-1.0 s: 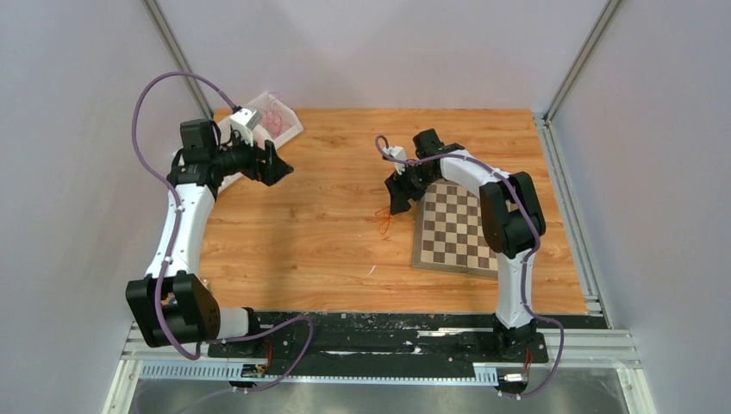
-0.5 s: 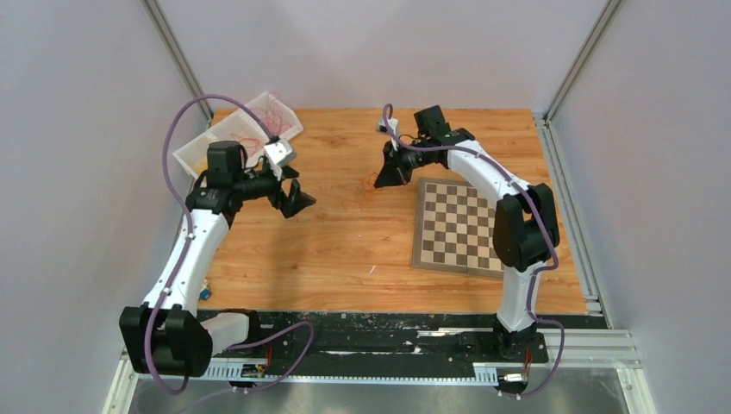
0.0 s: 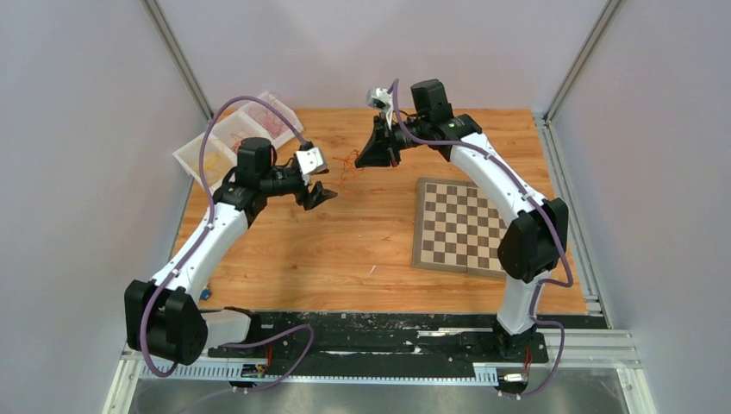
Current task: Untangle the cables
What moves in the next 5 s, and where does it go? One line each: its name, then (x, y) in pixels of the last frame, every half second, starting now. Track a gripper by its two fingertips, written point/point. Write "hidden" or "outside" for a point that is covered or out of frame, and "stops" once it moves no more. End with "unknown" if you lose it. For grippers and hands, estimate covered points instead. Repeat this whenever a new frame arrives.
thin orange cable: (347, 166) (389, 132) (350, 159) (346, 172) (346, 172) (342, 165) (340, 161) (340, 160) (339, 159) (313, 141) (254, 99)
robot's left gripper: (329, 173)/(336, 193) (293, 178)/(293, 178) (331, 163)/(331, 163) (339, 169)/(339, 169) (342, 161)/(342, 161) (338, 154)/(344, 169) (325, 148)/(339, 178) (330, 153)/(341, 175) (336, 171)/(336, 171) (319, 157)/(319, 157) (262, 116)/(262, 116)
robot's right gripper: (356, 165)/(356, 164) (394, 134)/(394, 133) (352, 154)/(352, 153) (343, 170)/(343, 169) (339, 174)/(339, 170) (338, 164)/(338, 163) (337, 161)/(337, 160) (332, 168)/(332, 168) (332, 169)/(332, 168) (338, 174)/(341, 146) (352, 163)/(362, 137)

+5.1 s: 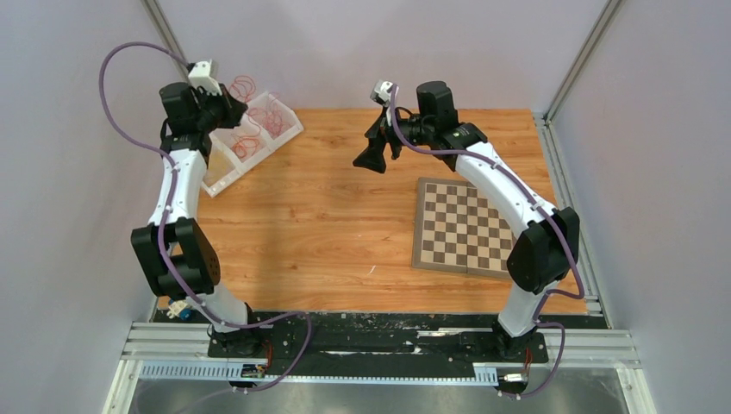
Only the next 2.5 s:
thin orange cable: (242, 90) (223, 90) (242, 144) (244, 144) (244, 144) hidden
robot's left gripper: (247, 106)/(247, 106) (223, 94)/(223, 94) (229, 122)/(235, 118) (215, 113)/(237, 100) (238, 120)/(262, 113) (256, 177)/(280, 170)
robot's right gripper: (353, 163)/(364, 137) (356, 162)/(369, 135) (355, 160)/(368, 134) (356, 159)/(369, 133) (391, 156)/(409, 140) (412, 191)/(433, 180)

